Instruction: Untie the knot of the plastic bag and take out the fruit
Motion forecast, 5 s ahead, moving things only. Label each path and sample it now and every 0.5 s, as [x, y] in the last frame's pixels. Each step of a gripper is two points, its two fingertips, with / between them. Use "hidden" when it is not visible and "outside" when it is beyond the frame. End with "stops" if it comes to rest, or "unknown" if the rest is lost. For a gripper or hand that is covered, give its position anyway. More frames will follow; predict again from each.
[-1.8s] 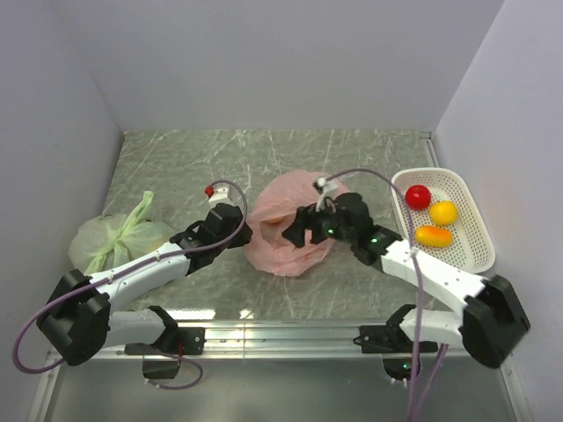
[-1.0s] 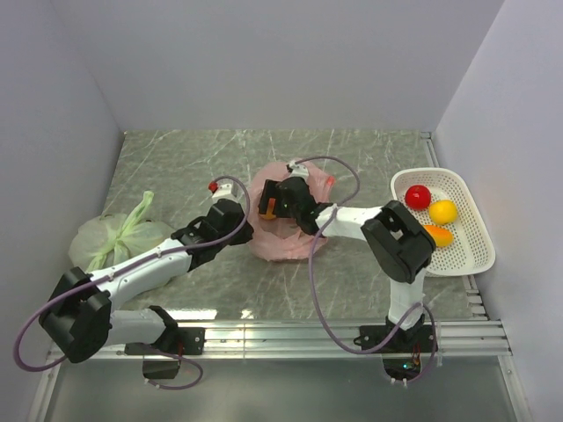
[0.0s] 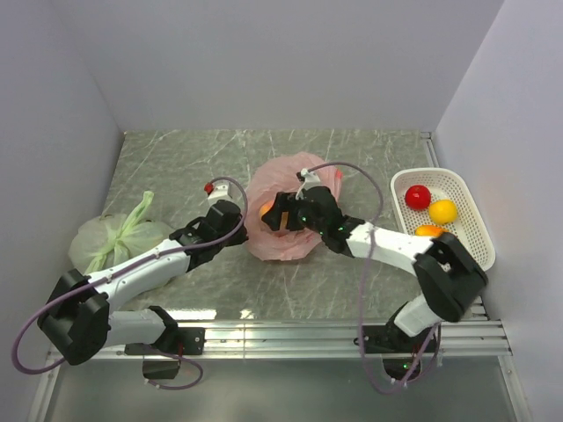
pink plastic bag: [291, 207] [289, 208] [289, 209] [289, 209] [289, 210] [289, 212] [288, 214] [284, 217] [287, 215] [292, 212] [291, 211]
peach: [272, 211] [294, 199] hidden hidden hidden hidden hidden [457, 236] stops
green and orange mango: hidden hidden [298, 205] [298, 205] [298, 205] hidden hidden [287, 211] [276, 223] [267, 233] [268, 232]
robot's left gripper: [244, 230]/[245, 230] [240, 229]/[242, 229] [238, 229]/[240, 228] [238, 231]/[240, 231] [237, 232]/[241, 231] [237, 232]/[241, 232] [237, 236]/[240, 236] [240, 243]/[243, 243] [241, 242]/[243, 242] stops
robot's right gripper: [263, 218]/[284, 215] [318, 184]/[341, 183] [428, 194]/[443, 217] [454, 216]/[461, 244] [449, 206]/[460, 235] [353, 172]/[379, 174] [307, 171]/[327, 163] [290, 177]/[290, 177] [288, 200]/[288, 200] [309, 183]/[334, 178] [285, 197]/[304, 181]

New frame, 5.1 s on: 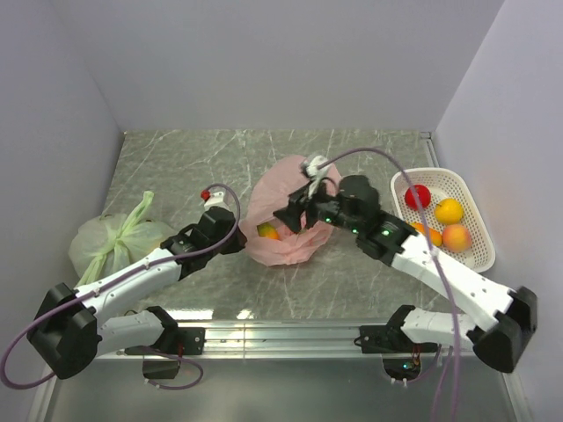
pink plastic bag: [291, 211] [295, 212] [284, 213] [278, 217] [282, 223] [291, 241] [292, 239] [293, 238] [282, 223] [255, 199] [246, 186]
green and orange mango: [268, 232] [268, 232] [265, 236] hidden [273, 232] [300, 225] [390, 180] [419, 213] [413, 211] stops
robot's left gripper: [244, 239]/[245, 239] [243, 242]/[244, 242] [240, 252]/[241, 252] [239, 253]/[241, 253] [233, 241]/[233, 241] [235, 237]/[235, 237] [234, 240]/[234, 240] [233, 239]/[233, 239] [232, 209]/[232, 209] [192, 170]/[193, 169] [157, 178]/[186, 162]
robot's right gripper: [274, 212]/[288, 196] [270, 241]/[279, 234] [255, 230]/[273, 221] [252, 244]/[266, 236] [264, 238]/[277, 225] [274, 239]/[286, 223] [388, 170]/[408, 179] [422, 197]/[440, 220] [428, 176]/[447, 200] [407, 184]/[431, 195] [403, 210]/[433, 214]

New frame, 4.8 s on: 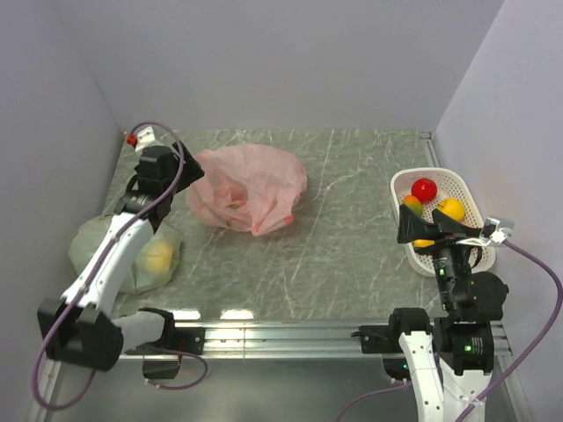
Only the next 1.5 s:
robot's left gripper: [173, 178]/[198, 164] [99, 200]/[131, 186] [99, 241]/[129, 226] [105, 237]/[134, 223]
robot's right gripper: [403, 203]/[432, 207] [411, 222]/[441, 228] [404, 225]/[434, 234] [404, 225]/[434, 235]

